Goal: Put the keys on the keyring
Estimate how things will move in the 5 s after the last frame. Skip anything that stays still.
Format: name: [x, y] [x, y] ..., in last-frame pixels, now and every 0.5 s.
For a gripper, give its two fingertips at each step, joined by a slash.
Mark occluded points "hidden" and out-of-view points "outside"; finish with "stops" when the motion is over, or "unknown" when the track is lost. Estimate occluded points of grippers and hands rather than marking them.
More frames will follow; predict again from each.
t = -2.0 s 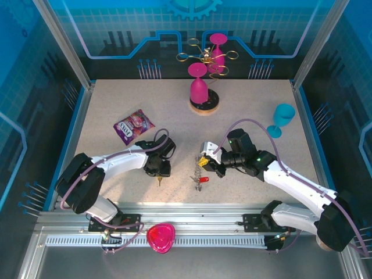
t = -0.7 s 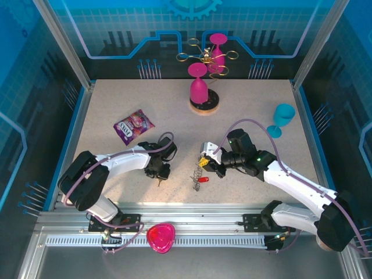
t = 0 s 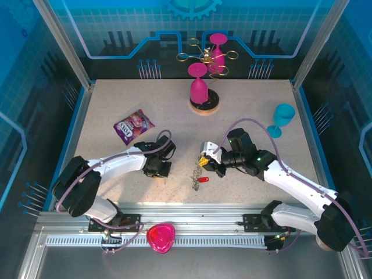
yellow-tagged key: [159, 177] [158, 175] [158, 173] [158, 173] [158, 173] [158, 173] [158, 173] [168, 161] [175, 153] [180, 150] [182, 150]
metal keyring with red handle: [198, 174] [198, 174] [198, 174] [198, 174] [198, 174] [198, 174] [198, 174] [197, 175] [195, 174] [192, 172] [188, 169]
robot's left gripper: [162, 173]/[162, 173] [157, 168]/[157, 168] [152, 164]/[161, 164] [157, 165]/[164, 166] [158, 167]/[163, 167] [159, 166]/[162, 167] [160, 166]/[160, 167] [166, 154]/[166, 154] [175, 144]/[175, 144] [178, 146]/[178, 146] [182, 146]/[182, 146]
robot's right gripper: [200, 164]/[200, 163] [200, 164]/[200, 163] [200, 164]/[200, 163] [200, 164]/[200, 164] [200, 164]/[200, 164] [200, 164]/[200, 164] [200, 164]/[200, 164] [200, 165]/[200, 165] [198, 164]/[198, 164] [194, 162]/[194, 161] [188, 156]/[188, 156]

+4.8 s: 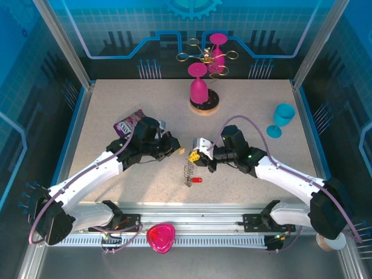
metal keyring with red handle: [189, 171] [185, 166] [185, 166] [186, 166] [187, 165] [188, 162] [188, 161] [187, 163] stops
robot's left gripper: [180, 146]/[180, 146] [183, 147]/[183, 147] [183, 148]/[183, 148] [184, 148]/[184, 148] [184, 147]/[184, 147] [184, 147]/[184, 147] [178, 149]/[183, 142] [169, 137]/[175, 142] [180, 146]/[181, 151] [184, 150]/[184, 157] [185, 152]/[185, 156]
robot's right gripper: [190, 159]/[190, 159] [187, 154]/[187, 153] [188, 153]/[188, 153] [188, 152]/[188, 152] [189, 151]/[189, 151] [189, 148]/[189, 148] [189, 146]/[189, 146] [190, 149]/[190, 148] [190, 152]/[190, 152] stops

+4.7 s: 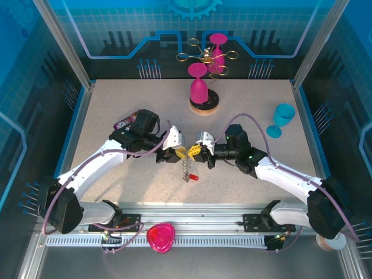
yellow-tagged key: [187, 153] [186, 154] [186, 154] [181, 155] [175, 160] [167, 169] [171, 168] [169, 165] [176, 158] [179, 157] [176, 164]
metal keyring with red handle: [187, 166] [187, 165] [187, 165] [185, 162] [183, 157] [179, 154] [179, 154] [179, 154] [181, 156] stops
robot's left gripper: [185, 151]/[185, 157] [185, 153]/[185, 155] [186, 154]/[186, 154] [187, 153]/[187, 153] [177, 144]/[177, 144] [177, 147]/[178, 147] [178, 148]/[178, 148] [179, 148]/[179, 148] [178, 148]/[179, 148] [180, 152]/[180, 152] [180, 152]/[180, 152]
robot's right gripper: [189, 153]/[189, 153] [188, 153]/[188, 153] [188, 153]/[188, 153] [191, 154]/[194, 144] [186, 160]/[188, 153] [179, 161]/[185, 151] [179, 152]/[181, 150] [184, 151]/[184, 151] [189, 156]/[193, 149] [184, 156]/[187, 149] [187, 158]/[191, 151]

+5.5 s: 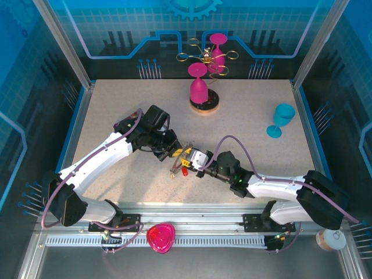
yellow-tagged key: [173, 175] [169, 171] [167, 170] [176, 175] [183, 173] [184, 177] [185, 184] [189, 183] [192, 181] [193, 181] [188, 182]
metal keyring with red handle: [182, 159] [181, 159] [180, 160] [183, 159] [188, 156] [188, 159] stops
robot's left gripper: [181, 152]/[181, 152] [181, 152]/[182, 152] [181, 152]/[181, 152] [171, 149]/[183, 139] [171, 140]/[177, 150] [183, 153]/[183, 160] [187, 152]/[187, 158] [187, 156]/[187, 156] [187, 152]/[187, 152] stops
robot's right gripper: [183, 159]/[186, 152] [181, 155]/[184, 149] [182, 152]/[182, 151] [183, 154]/[183, 153] [189, 146]/[189, 146] [190, 153]/[190, 153] [189, 155]/[189, 155] [190, 156]/[190, 148] [194, 158]/[196, 152] [194, 156]/[195, 151] [193, 154]/[193, 153]

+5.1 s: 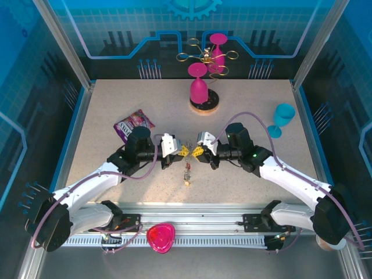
yellow-tagged key: [187, 182] [187, 181] [181, 177] [191, 181] [190, 182] [190, 183] [196, 184] [191, 182] [187, 181] [193, 179] [191, 181]

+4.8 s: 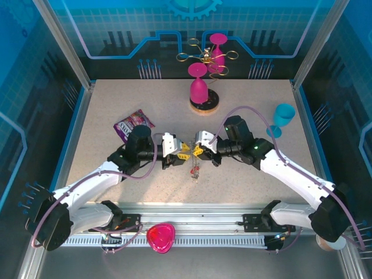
yellow-tagged key: [196, 178] [184, 185] [191, 183] [190, 183] [188, 183] [191, 182] [196, 181] stops
metal keyring with red handle: [195, 159] [189, 164] [189, 163] [189, 162] [189, 162] [191, 161] [192, 161] [191, 161] stops

